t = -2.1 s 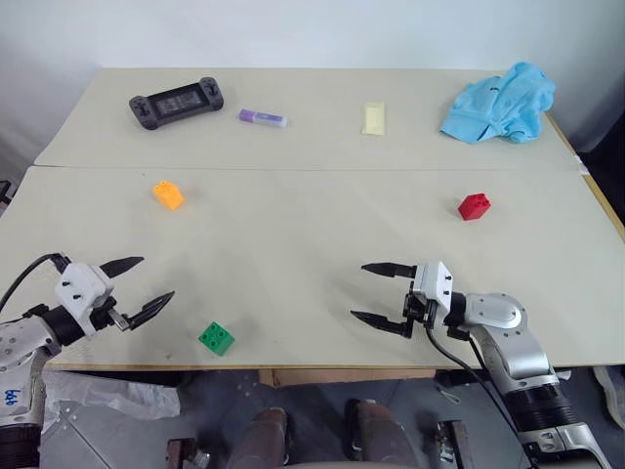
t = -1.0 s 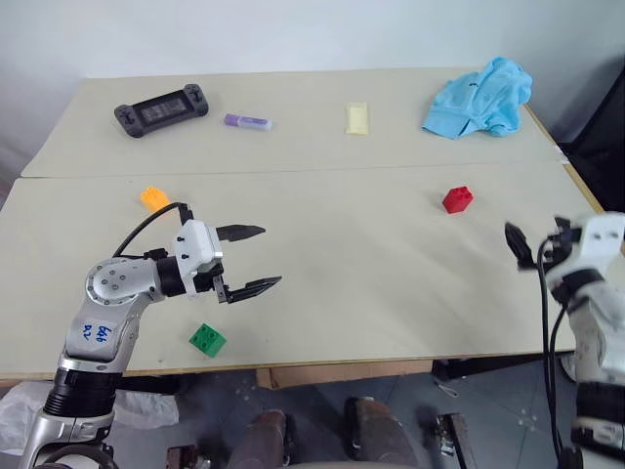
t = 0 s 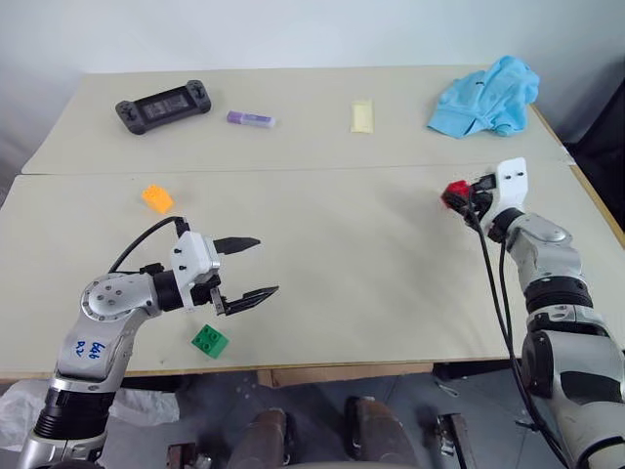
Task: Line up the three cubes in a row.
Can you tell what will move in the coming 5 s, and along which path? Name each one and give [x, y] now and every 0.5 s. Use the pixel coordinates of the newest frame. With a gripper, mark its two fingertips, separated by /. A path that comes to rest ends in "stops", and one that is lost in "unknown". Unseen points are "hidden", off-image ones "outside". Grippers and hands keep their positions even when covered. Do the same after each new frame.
red cube block: [455, 193] [363, 246] [342, 264] [342, 267] [348, 268] [349, 268] [350, 269] stops
green cube block: [210, 341] [211, 340] [211, 341] [210, 342] [212, 338] [207, 337] [202, 336] [256, 263] [294, 261] stops
orange cube block: [157, 198] [159, 198] [159, 198] [158, 198] [166, 196] [167, 195] [169, 194] [173, 193] stops
left gripper: [261, 241]/[279, 286] [257, 241]/[275, 285] [210, 259]/[232, 298] [121, 291]/[154, 323] [109, 325]/[139, 352] [159, 322]/[182, 343] [209, 318]/[225, 334] [275, 255]/[276, 277] [311, 255]/[311, 274] [300, 246]/[302, 271] [232, 231]/[245, 270]
right gripper: [459, 189]/[442, 196] [361, 234]/[356, 256] [340, 245]/[339, 277] [339, 238]/[344, 286] [335, 253]/[345, 307] [337, 263]/[349, 316] [339, 272]/[353, 326] [387, 251]/[388, 301] [419, 256]/[409, 304] [412, 258]/[402, 305] [390, 251]/[381, 297]

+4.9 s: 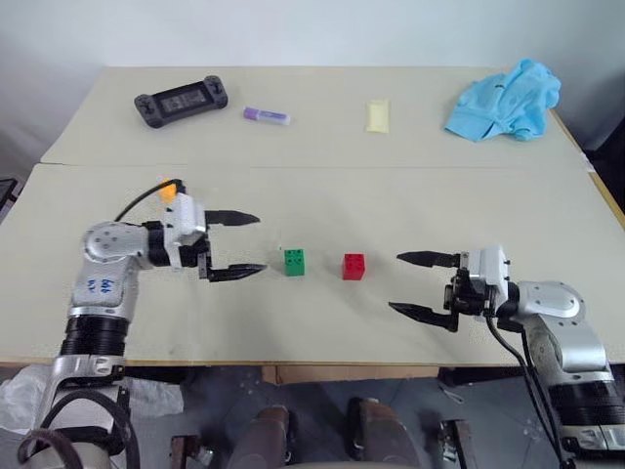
orange cube block: [173, 191] [179, 190] [177, 191] [173, 191] [178, 190] [175, 191] [174, 187] [178, 171] [239, 245] [255, 261] [255, 262]
left gripper: [261, 220]/[268, 266] [47, 300]/[99, 300] [65, 250]/[117, 244] [139, 194]/[176, 189] [159, 186]/[193, 181] [165, 186]/[193, 182] [166, 184]/[185, 182] [171, 171]/[187, 182] [237, 239]/[240, 259] [255, 250]/[254, 275] [257, 243]/[256, 282]
right gripper: [395, 257]/[388, 303] [355, 209]/[340, 258] [350, 205]/[337, 256] [350, 206]/[336, 257] [351, 208]/[335, 259] [353, 214]/[338, 263] [355, 218]/[339, 266] [384, 223]/[367, 271] [395, 234]/[378, 281] [398, 247]/[382, 295] [394, 247]/[378, 296]

